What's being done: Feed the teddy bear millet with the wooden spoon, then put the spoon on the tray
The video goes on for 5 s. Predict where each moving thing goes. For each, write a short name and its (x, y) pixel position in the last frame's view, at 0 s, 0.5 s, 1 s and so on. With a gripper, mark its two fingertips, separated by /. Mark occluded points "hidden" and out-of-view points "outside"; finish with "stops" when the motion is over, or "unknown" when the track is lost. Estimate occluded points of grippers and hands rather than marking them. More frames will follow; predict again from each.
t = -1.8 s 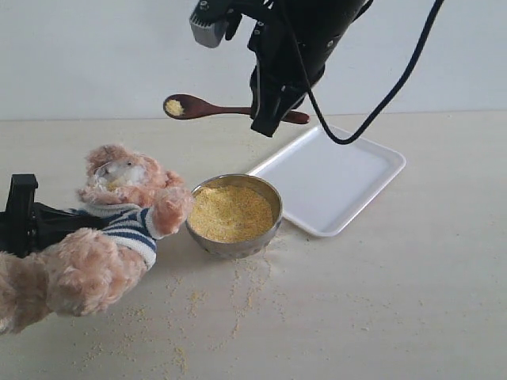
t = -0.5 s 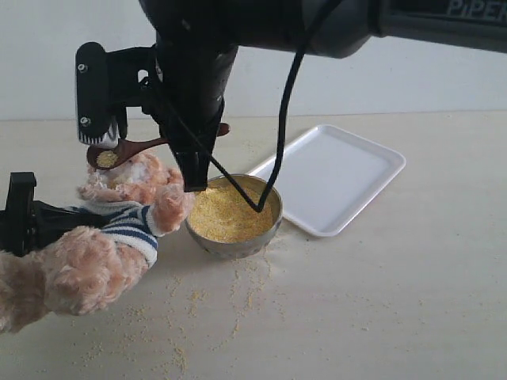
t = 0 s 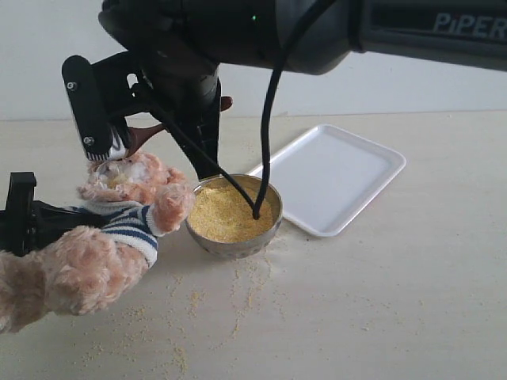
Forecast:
dark wooden spoon: (165, 127) (163, 127) (161, 124) (158, 116) (157, 121) (155, 125) (152, 93) (227, 51) (281, 106) (274, 160) (267, 178)
robot's right gripper: (190, 124)/(186, 111) (191, 124)/(187, 110) (183, 123)/(178, 109) (182, 109)/(176, 96) (194, 119)/(188, 106) (175, 112)/(167, 100) (176, 108)/(171, 94) (257, 46)/(259, 31) (314, 114)/(316, 102) (292, 165)/(291, 154) (283, 176)/(280, 165)

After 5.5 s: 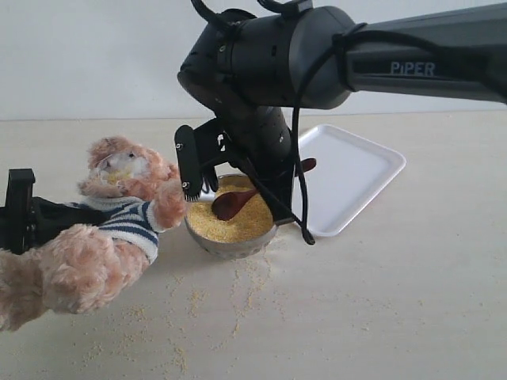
dark wooden spoon: (261, 189) (255, 194) (259, 195) (267, 195) (276, 186) (284, 172) (292, 159) (257, 139) (193, 116) (169, 133) (173, 135)
robot's right gripper: (280, 185)/(277, 174) (271, 193)/(269, 182) (272, 194)/(271, 183) (283, 195)/(282, 184) (286, 187)/(284, 176) (283, 181)/(283, 169) (307, 168)/(309, 158) (307, 147)/(310, 137) (218, 123)/(221, 113) (182, 136)/(184, 124) (194, 141)/(194, 128)

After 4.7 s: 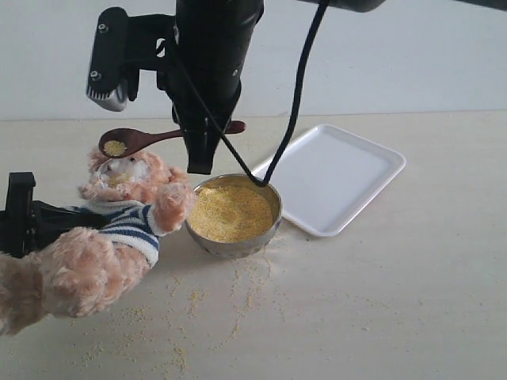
dark wooden spoon: (170, 136) (174, 134) (166, 139) (165, 132) hidden hidden hidden hidden hidden (186, 130) (223, 74)
robot's right gripper: (196, 138)/(197, 126) (199, 137)/(199, 123) (198, 146)/(196, 133) (185, 130)/(182, 116) (188, 121)/(184, 107) (189, 148)/(183, 134) (188, 138)/(182, 124) (192, 129)/(187, 114) (194, 129)/(190, 114) (212, 129)/(210, 115) (247, 85)/(252, 71)

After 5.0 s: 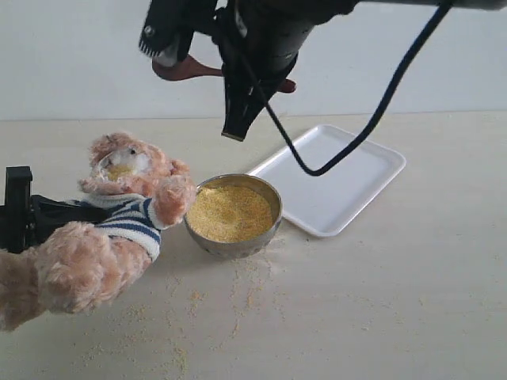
dark wooden spoon: (223, 74) (280, 63) (315, 65) (337, 76) (341, 99) (333, 130) (340, 156) (341, 165) (339, 169) (338, 172) (337, 177)
robot's right gripper: (247, 85)/(252, 71) (298, 81)/(307, 71) (327, 81)/(337, 73) (339, 85)/(349, 79) (354, 114)/(364, 109) (341, 146)/(349, 141) (351, 169)/(359, 164) (347, 181)/(355, 176) (346, 179)/(353, 175) (346, 187)/(354, 183) (344, 190)/(355, 184)

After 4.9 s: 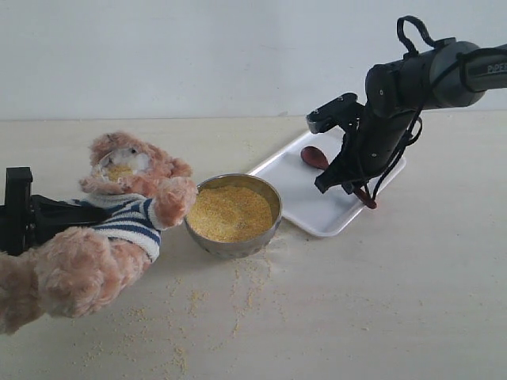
teddy bear in striped sweater: (92, 234) (92, 234) (92, 234) (91, 234) (72, 230) (71, 240) (73, 246) (76, 250) (82, 253) (80, 252) (79, 250)
robot's left gripper: (108, 237)/(111, 214) (108, 237)/(111, 214) (108, 237)/(111, 214) (108, 237)/(111, 214) (67, 227)/(75, 208) (72, 237)/(84, 221) (72, 244)/(86, 228) (65, 251)/(93, 221) (60, 239)/(90, 207) (4, 221)/(23, 200) outside
robot's right gripper: (345, 190)/(355, 184) (347, 194)/(357, 188) (355, 151)/(367, 145) (457, 36)/(458, 36) outside outside stops

